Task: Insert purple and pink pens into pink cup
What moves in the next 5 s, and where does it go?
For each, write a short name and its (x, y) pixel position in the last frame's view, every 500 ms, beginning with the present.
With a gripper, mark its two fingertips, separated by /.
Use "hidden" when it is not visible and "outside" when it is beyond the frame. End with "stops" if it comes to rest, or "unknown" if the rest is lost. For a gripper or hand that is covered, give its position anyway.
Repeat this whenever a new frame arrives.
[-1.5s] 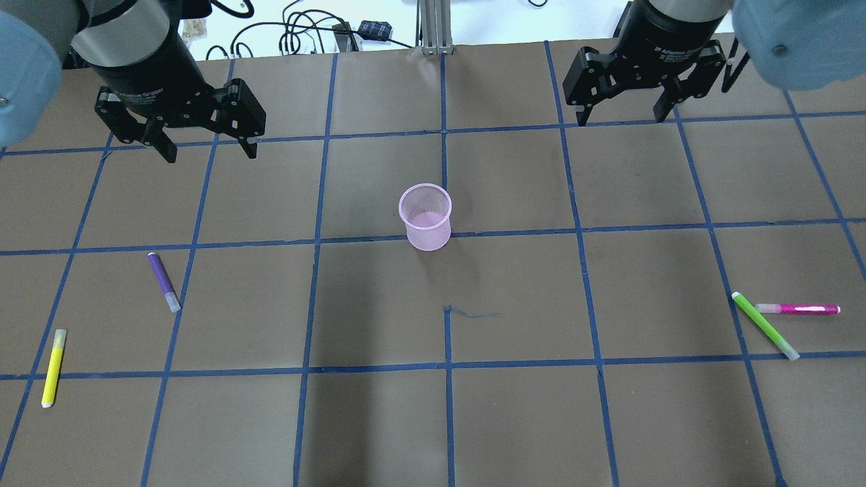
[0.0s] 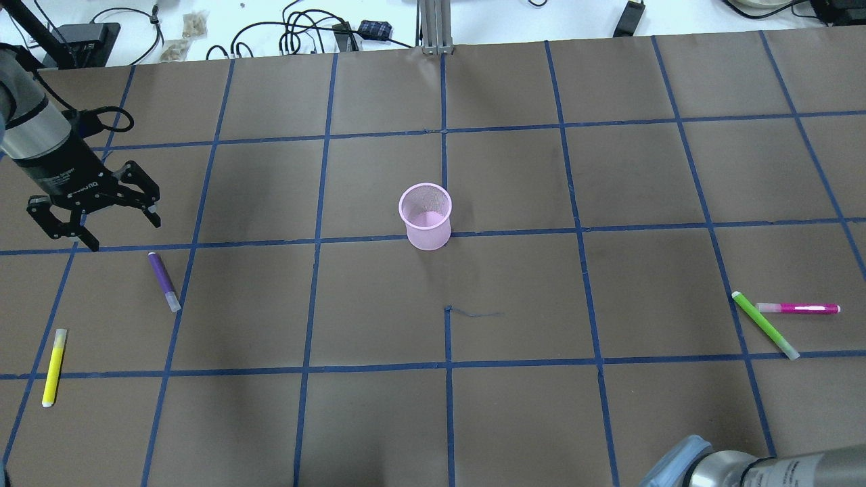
pink pen: (798, 308) (798, 308) (798, 308) (798, 308) (798, 308) (812, 298) (832, 248) (765, 197) (598, 183) hidden hidden
purple pen: (164, 281) (164, 281) (164, 281) (164, 281) (164, 281) (164, 281) (164, 281) (164, 281) (163, 280) (155, 265) (145, 245)
robot's left gripper: (100, 248)/(157, 226) (114, 249)/(160, 223) (126, 260)/(170, 234) (135, 265)/(176, 239) (136, 269)/(177, 245) (137, 272)/(174, 250) (141, 275)/(172, 256) (145, 274)/(171, 258) (150, 268)/(164, 260) (143, 251)/(151, 247) (134, 226)/(143, 222)
robot's right gripper: outside (864, 299)/(851, 249) (846, 321)/(833, 276) (833, 327)/(821, 286) (827, 315)/(822, 296) (845, 299)/(842, 290) outside (791, 189)/(789, 177) (606, 181)/(606, 171) (487, 196)/(488, 185) (454, 193)/(456, 183)

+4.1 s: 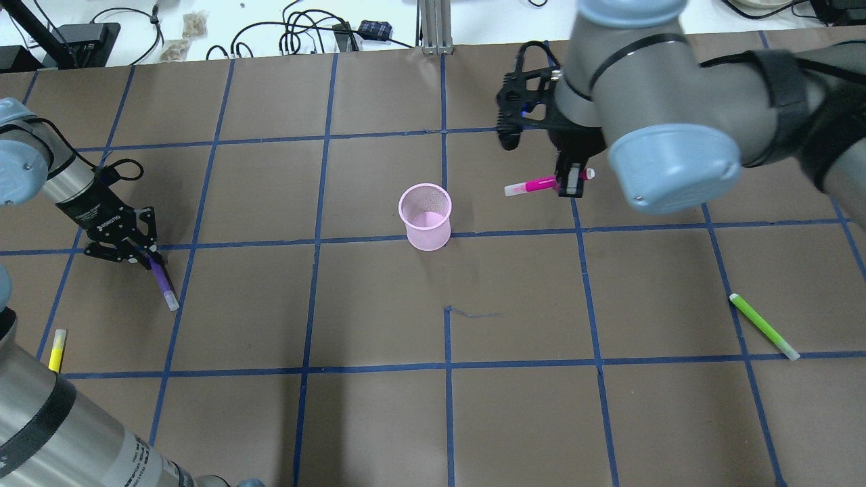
pink pen: (549, 183) hidden hidden (428, 210) (419, 216) stops
purple pen: (162, 280) (153, 260) (144, 240) (150, 222) (159, 209) (224, 184) (314, 162) (392, 154) (413, 175) (419, 191) (422, 204)
robot's left gripper: (151, 266)/(162, 260) (139, 246)/(147, 242) (134, 220)/(143, 216) (139, 197)/(149, 193) (145, 183)/(155, 180) (202, 158)/(212, 155) (308, 128)/(318, 124) (379, 124)/(389, 121) (401, 148)/(411, 145) (405, 163)/(414, 160) (398, 171)/(416, 165)
robot's right gripper: (570, 186)/(571, 175) (471, 193)/(472, 182) (456, 196)/(459, 187) (461, 215)/(464, 205) (485, 192)/(499, 148) (599, 129)/(634, 85) (693, 128)/(747, 98) (662, 124)/(734, 116) (625, 123)/(703, 121) (623, 130)/(700, 125) (624, 132)/(701, 125)

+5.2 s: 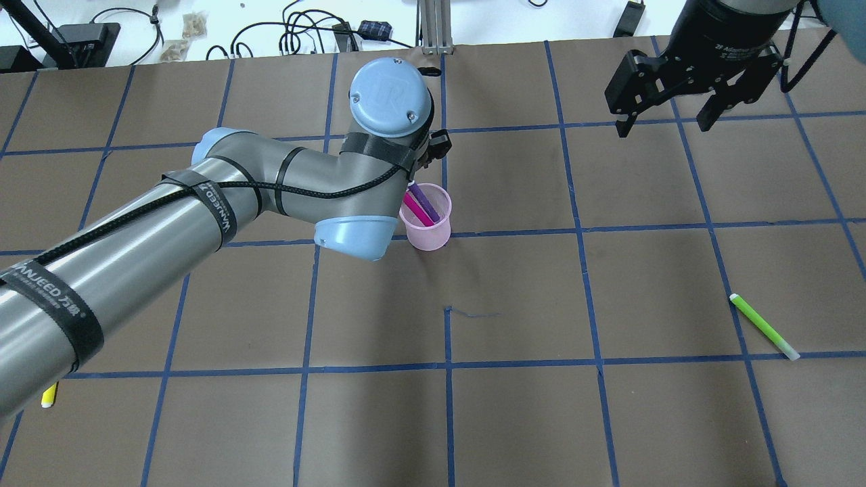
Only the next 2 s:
robot's left gripper: (385, 170)/(425, 155) (335, 145)/(386, 126) (220, 144)/(282, 134) (182, 168)/(250, 166) (175, 157)/(243, 159)

